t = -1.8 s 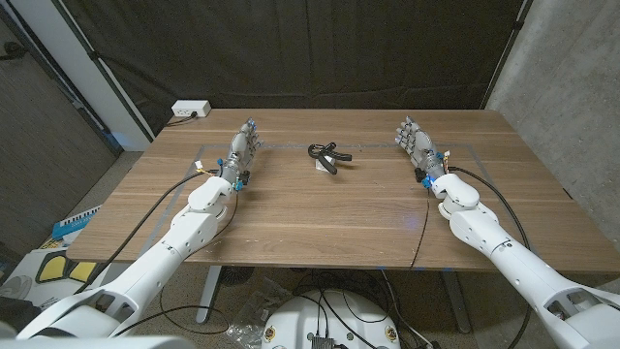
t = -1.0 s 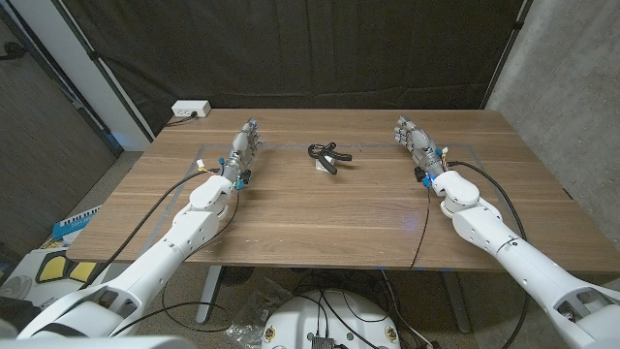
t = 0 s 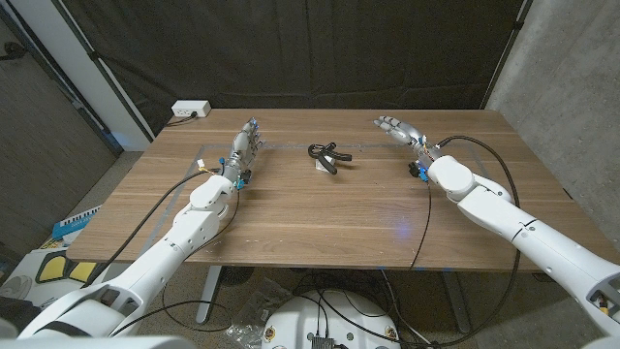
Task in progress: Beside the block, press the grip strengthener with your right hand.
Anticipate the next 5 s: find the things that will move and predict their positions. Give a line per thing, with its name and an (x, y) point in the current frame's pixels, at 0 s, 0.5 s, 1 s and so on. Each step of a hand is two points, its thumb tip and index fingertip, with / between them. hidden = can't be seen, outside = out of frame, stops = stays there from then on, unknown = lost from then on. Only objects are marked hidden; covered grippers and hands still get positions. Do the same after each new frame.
right robot hand: (374, 122)/(381, 117) (362, 126)/(370, 117) (351, 129)/(361, 116) (342, 136)/(355, 118) (331, 143)/(348, 120) (324, 152)/(343, 124) (319, 159)/(336, 129) (317, 164)/(334, 135) (318, 170)/(335, 140) (321, 173)/(337, 144) (325, 174)/(339, 146)

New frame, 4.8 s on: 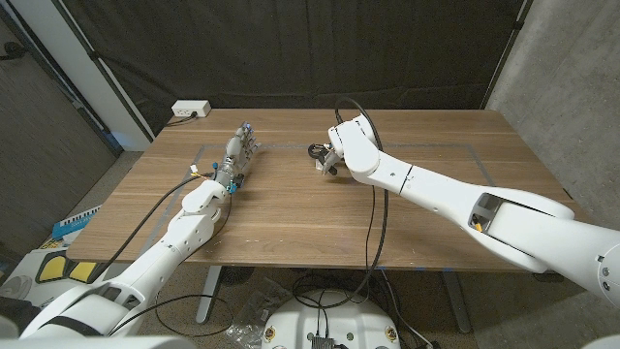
black grip strengthener: (328, 156) (328, 155) (328, 154) (327, 147) (327, 137) (330, 122) (332, 111) (334, 109) stops
right robot hand: (324, 174)/(338, 145) (327, 174)/(339, 147) (330, 174)/(341, 148) (328, 168)/(340, 142) (326, 159)/(339, 132) (331, 146)/(343, 119) (334, 138)/(347, 111) (335, 137)/(350, 108) stops

